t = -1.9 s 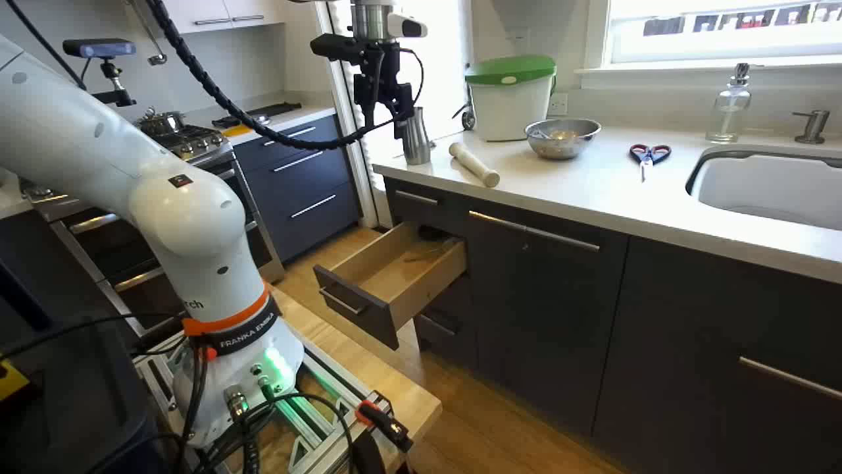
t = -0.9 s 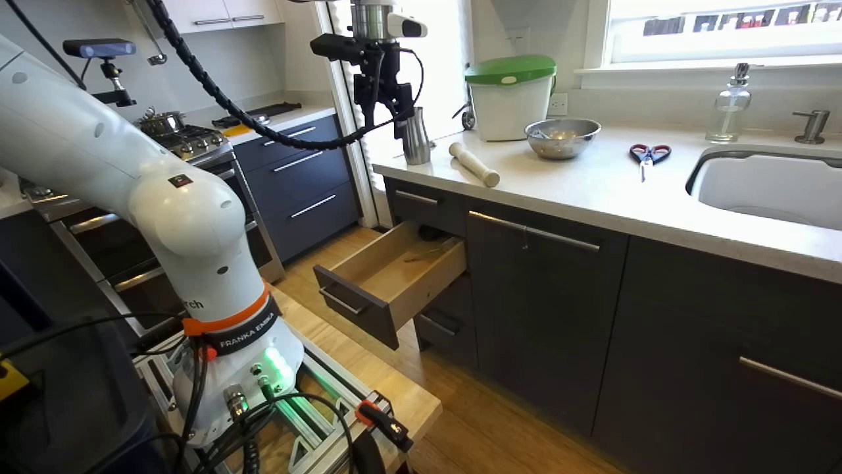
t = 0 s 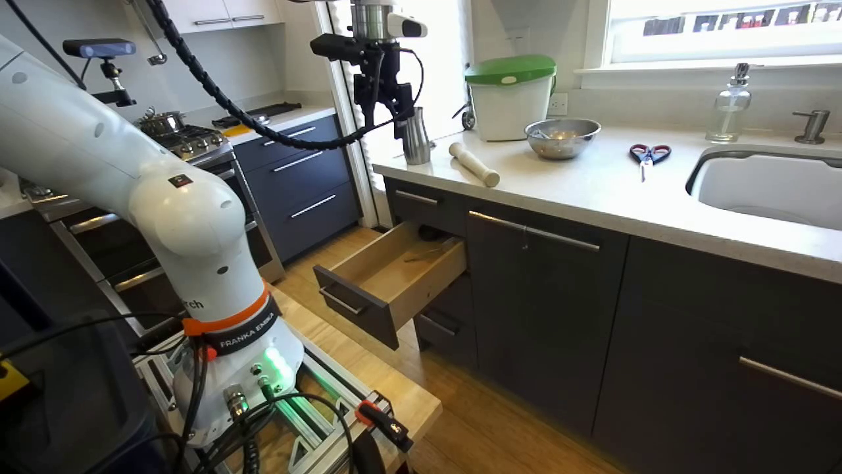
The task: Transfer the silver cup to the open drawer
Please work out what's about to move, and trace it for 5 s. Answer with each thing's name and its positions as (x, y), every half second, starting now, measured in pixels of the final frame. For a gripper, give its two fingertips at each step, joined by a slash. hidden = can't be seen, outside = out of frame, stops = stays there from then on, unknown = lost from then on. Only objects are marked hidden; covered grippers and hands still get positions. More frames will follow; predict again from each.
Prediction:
gripper: (399, 139)/(372, 129) (391, 127)/(364, 121) (352, 110)/(327, 108) (371, 106)/(344, 105) (388, 116)/(360, 117) (400, 119)/(371, 117) (407, 126)/(378, 120) (411, 127)/(381, 122) (417, 133)/(387, 128) (421, 127)/(391, 124) (424, 128)/(395, 127)

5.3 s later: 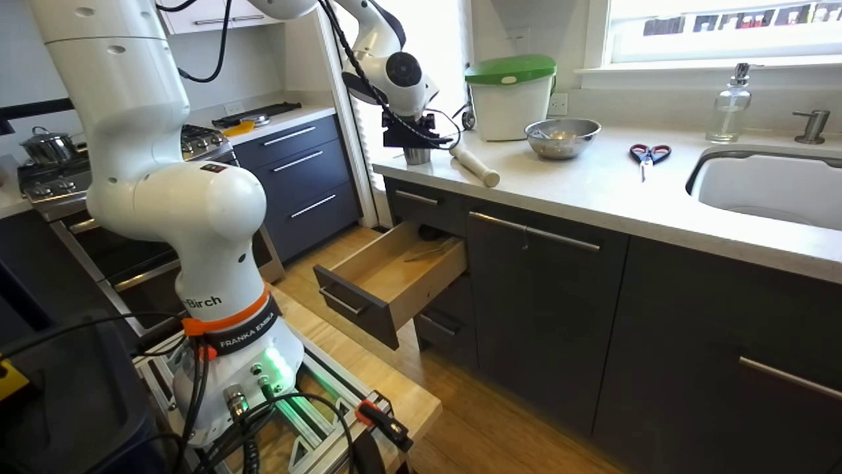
silver cup: (416, 136) (416, 136) (416, 136) (416, 136) (415, 136) (413, 137) (400, 142) (388, 153) (382, 171) (376, 191) (368, 210)
gripper: (422, 131)/(393, 130) (422, 129)/(393, 129) (426, 124)/(397, 125) (424, 126)/(396, 129) (425, 124)/(401, 127) (424, 125)/(400, 126) (412, 131)/(388, 129) (401, 145)/(377, 139) (398, 167)/(374, 158) (392, 187)/(369, 176) (386, 211)/(365, 198)

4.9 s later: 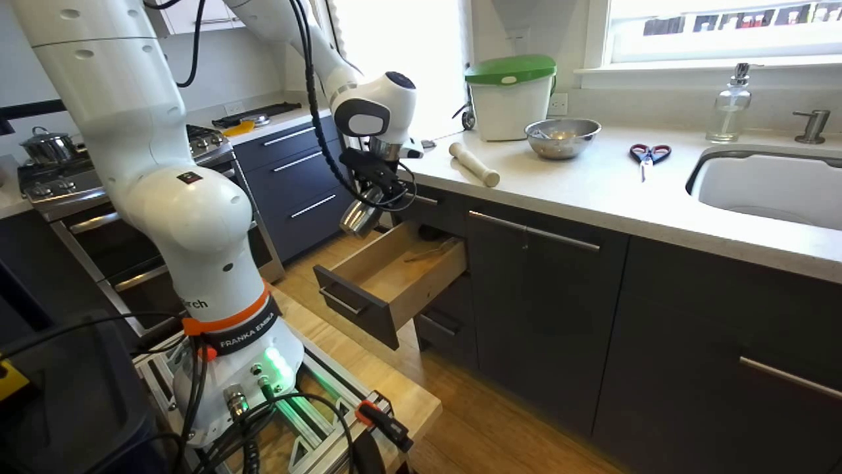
silver cup: (367, 209) (370, 216) (370, 222) (372, 234) (373, 245) (378, 254) (382, 261) (384, 267) (385, 272) stops
gripper: (385, 209)/(364, 196) (387, 214)/(366, 201) (387, 220)/(367, 206) (388, 239)/(369, 224) (389, 250)/(373, 236) (396, 259)/(381, 245) (398, 267)/(384, 254) (399, 273)/(387, 261) (399, 279)/(388, 266) (400, 283)/(389, 271) (401, 286)/(389, 273)

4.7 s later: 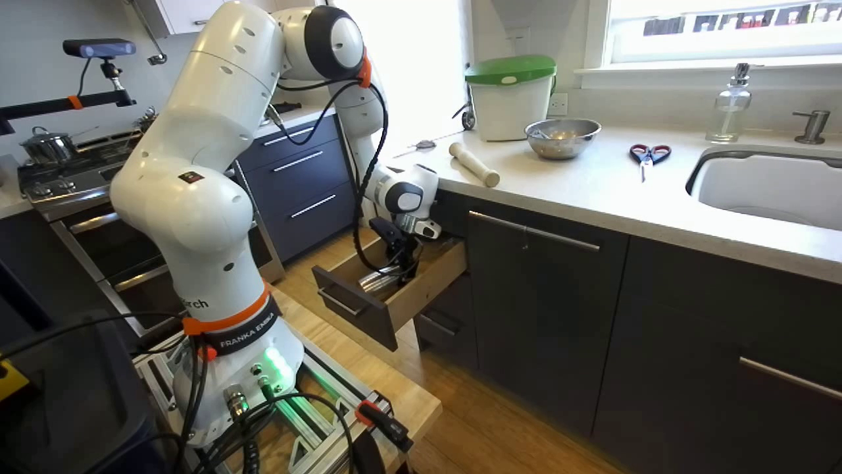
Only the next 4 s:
gripper: (401, 285)/(389, 273) (401, 286)/(389, 274) (400, 286)/(389, 273) (402, 282)/(388, 268) (404, 275)/(391, 261) (404, 265)/(390, 252) (399, 245)/(383, 232) (396, 213)/(377, 202) (392, 183)/(370, 174)

